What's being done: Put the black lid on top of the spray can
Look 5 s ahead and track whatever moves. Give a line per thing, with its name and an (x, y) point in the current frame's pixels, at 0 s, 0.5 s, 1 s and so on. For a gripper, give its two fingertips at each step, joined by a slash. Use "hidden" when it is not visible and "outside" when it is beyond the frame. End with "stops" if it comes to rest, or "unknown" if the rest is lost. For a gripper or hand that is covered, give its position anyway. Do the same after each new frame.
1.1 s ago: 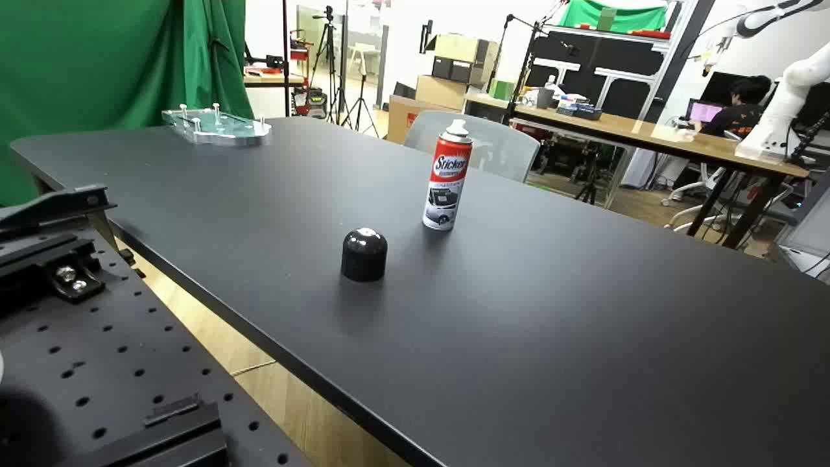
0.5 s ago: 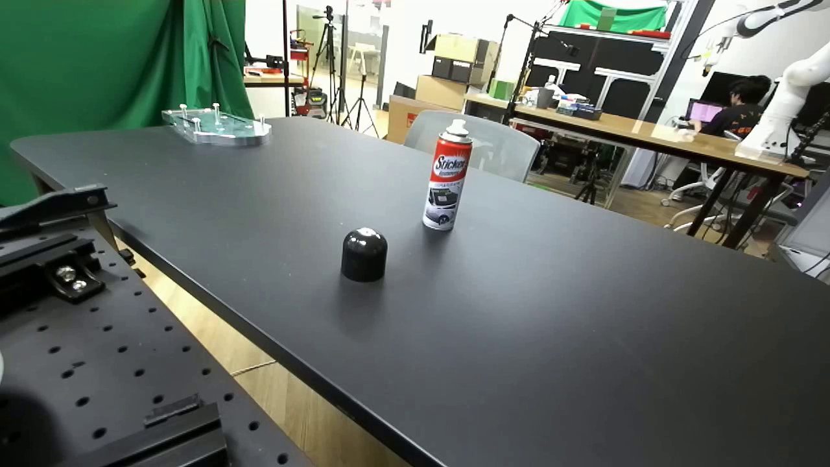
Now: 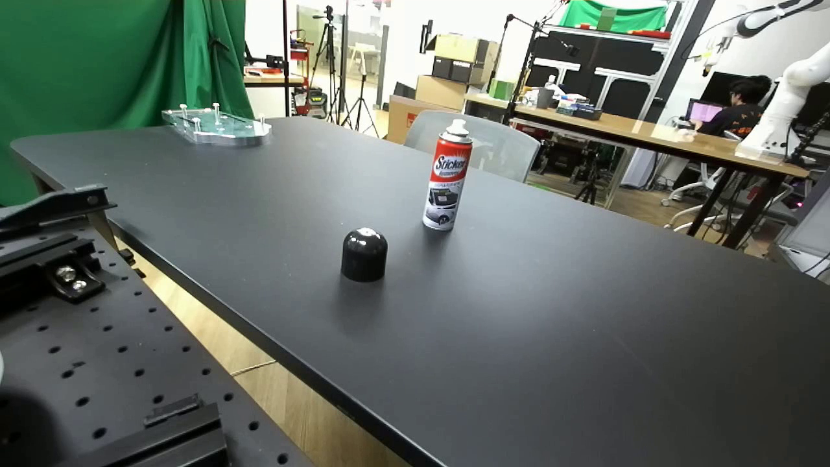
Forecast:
black lid: (364, 256) (364, 256) (364, 256) (364, 256) (364, 256) (364, 256) (364, 248) (361, 194) (357, 139) (369, 93) (410, 64)
gripper: outside outside (418, 35)/(321, 22) (442, 59)/(360, 53) (437, 164)/(366, 150) (407, 238)/(340, 219) (386, 259)/(333, 242) (388, 242)/(351, 231) (374, 169)/(337, 159) (388, 70)/(350, 61) (408, 53)/(369, 45)

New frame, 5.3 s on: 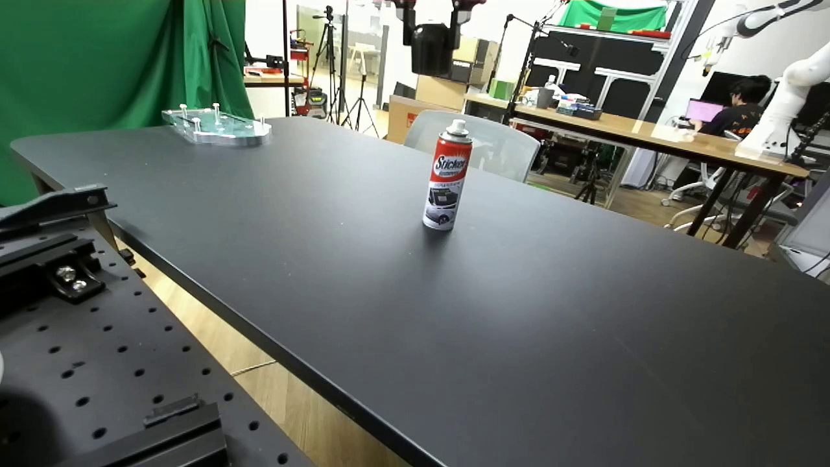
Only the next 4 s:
black lid: (432, 49) (472, 66) (473, 84) (469, 89) (466, 96) (464, 104) (462, 113) (460, 120) (458, 123)
gripper: (451, 49)/(411, 46) (496, 64)/(457, 62) (492, 87)/(458, 82) (484, 92)/(452, 85) (483, 99)/(451, 91) (480, 109)/(449, 101) (479, 116)/(448, 108) (477, 123)/(446, 115) (483, 121)/(440, 110)

